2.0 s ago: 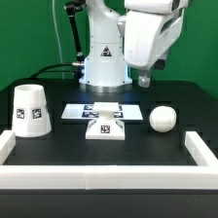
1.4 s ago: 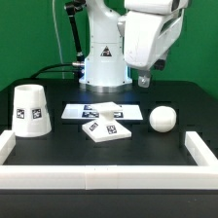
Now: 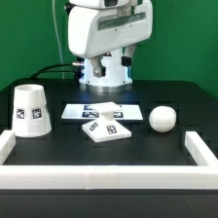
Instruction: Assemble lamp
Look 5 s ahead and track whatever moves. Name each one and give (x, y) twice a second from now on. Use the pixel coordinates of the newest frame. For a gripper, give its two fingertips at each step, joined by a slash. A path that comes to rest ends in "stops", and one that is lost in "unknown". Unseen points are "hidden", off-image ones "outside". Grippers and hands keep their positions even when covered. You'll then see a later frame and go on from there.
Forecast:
white lamp base: (107, 123) (107, 123) (107, 123) (107, 123) (107, 123) (107, 123) (107, 123) (106, 123) (105, 123) (117, 128) (140, 137)
gripper: (101, 75)/(124, 66) (88, 82)/(120, 79) (88, 88)/(122, 86) (90, 97)/(120, 93) (91, 100)/(121, 96) (91, 108)/(120, 103) (90, 113)/(120, 107) (94, 113)/(116, 109) (94, 113)/(116, 109) (103, 117)/(126, 113) (128, 125)/(154, 122)

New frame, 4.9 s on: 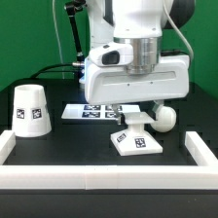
white lamp base: (137, 135) (155, 144) (171, 152) (174, 153) (177, 154) stops
gripper: (123, 123)/(149, 120) (139, 130)/(167, 128) (155, 140)/(185, 137) (164, 144)/(195, 142) (154, 133)/(192, 129) (127, 94)/(161, 91) (121, 93)/(154, 91) (121, 95)/(153, 96) (141, 99)/(171, 101) (139, 99)/(170, 101) (138, 100)/(170, 101)

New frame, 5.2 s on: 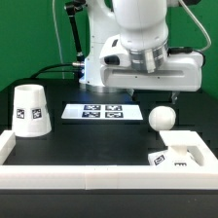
white light bulb: (162, 119) (162, 119) (162, 119) (162, 119) (162, 119) (161, 119) (153, 111) (136, 96) (135, 97) (134, 95) (134, 95)
gripper: (137, 100)/(169, 101) (140, 101)/(171, 103) (145, 107)/(177, 109) (147, 114)/(178, 117) (146, 121)/(177, 124) (149, 121)/(174, 124) (143, 118)/(168, 119) (122, 99)/(149, 96) (121, 106)/(148, 104) (118, 97)/(148, 93) (112, 100)/(143, 100)

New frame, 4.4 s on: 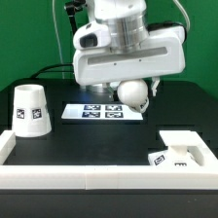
white light bulb: (134, 95) (134, 95) (134, 95) (137, 94) (149, 89) (161, 85) (168, 89) (177, 93) (181, 98) (180, 101) (183, 102)
gripper: (118, 99)/(148, 95) (111, 100)/(142, 99) (119, 92)/(150, 91) (120, 89)/(152, 88) (131, 81)/(165, 80) (148, 80)/(181, 80) (152, 84)/(185, 84) (166, 88)/(198, 87) (166, 95)/(198, 94) (166, 96)/(198, 96) (169, 97)/(201, 97)

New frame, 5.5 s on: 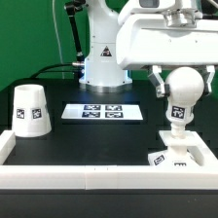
white light bulb: (183, 100) (182, 102) (181, 103) (180, 105) (178, 109) stops
gripper: (168, 95)/(200, 95) (168, 90)/(199, 91) (167, 94)/(198, 95) (166, 99)/(197, 100) (162, 104)/(197, 105) (161, 104)/(198, 105) (161, 94)/(198, 96) (156, 101)/(194, 102) (163, 106)/(200, 101) (163, 105)/(200, 98) (163, 105)/(194, 99)

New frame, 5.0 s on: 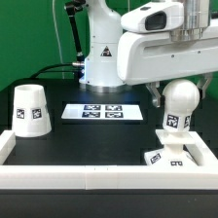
gripper: (163, 105)/(194, 99) (162, 105)/(193, 99) (162, 102)/(197, 101) (164, 100)/(199, 103) (169, 99)/(198, 105) (174, 97)/(194, 106) (170, 97)/(199, 106) (163, 99)/(203, 104) (160, 103)/(203, 102) (164, 101)/(201, 97) (166, 104)/(189, 96)

